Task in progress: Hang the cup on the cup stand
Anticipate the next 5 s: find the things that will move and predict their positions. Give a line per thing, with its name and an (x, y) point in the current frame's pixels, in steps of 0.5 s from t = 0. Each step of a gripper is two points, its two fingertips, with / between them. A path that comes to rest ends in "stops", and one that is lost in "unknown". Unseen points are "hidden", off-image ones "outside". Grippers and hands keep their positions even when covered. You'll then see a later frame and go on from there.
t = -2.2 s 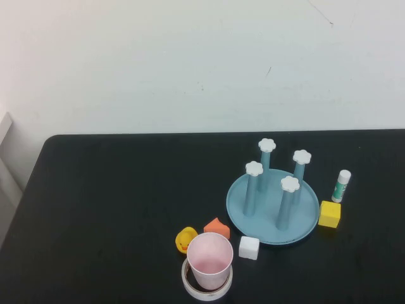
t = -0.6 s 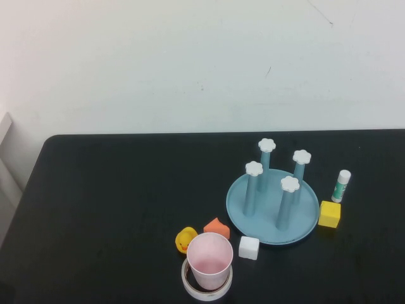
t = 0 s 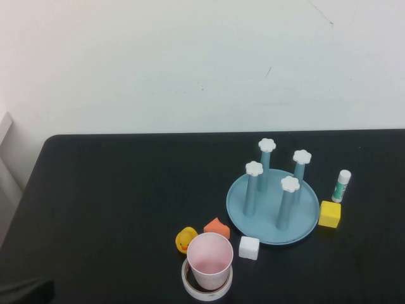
pink plastic cup: (210, 260) (210, 260) (210, 260) (210, 260) (210, 260) (211, 261) (207, 245) (201, 218) (168, 195) (176, 160) (188, 160)
robot's left gripper: (47, 289)/(47, 290) (73, 238)/(73, 238) (162, 234)/(162, 234) (185, 238)/(210, 255) (195, 248)/(222, 264) (201, 257)/(221, 267) (213, 269)/(213, 269) (201, 218)/(201, 219) (159, 181)/(159, 182) (164, 128)/(165, 129) (179, 141)/(179, 142)
robot's right gripper: outside outside outside outside outside outside outside outside outside (392, 278)/(393, 276) (313, 145)/(318, 182)

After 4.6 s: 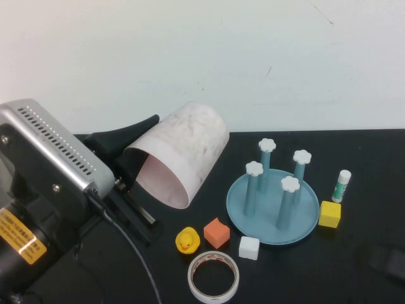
pink plastic cup: (178, 154) (191, 162) (182, 144) (180, 141) (179, 139) (214, 91) (246, 93) (268, 111) (262, 131) (261, 154) (268, 159)
robot's left gripper: (164, 128)/(165, 129) (181, 139)/(182, 140) (171, 123)/(172, 124) (166, 119)/(167, 119) (166, 123)/(170, 126) (136, 125)/(165, 150) (98, 199)/(123, 227) (100, 224)/(115, 242) (100, 252)/(102, 255) (97, 261)/(97, 261) (31, 300)/(31, 300)
robot's right gripper: (375, 262)/(377, 262) (292, 130)/(300, 167) (202, 97)/(221, 139) (164, 97)/(186, 138) (166, 99)/(187, 133) (192, 56)/(216, 77) (245, 78)/(277, 55) (244, 112)/(271, 92) (246, 120)/(272, 104) (240, 134)/(267, 118) (272, 95)/(280, 91)

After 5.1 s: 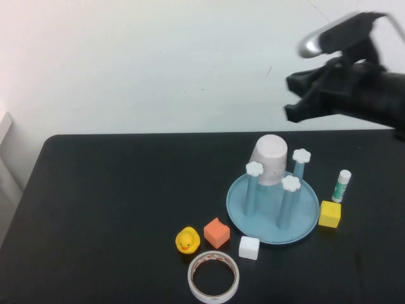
robot's right gripper: (286, 85)/(288, 83) (367, 106)/(367, 106) outside outside outside outside outside outside stops

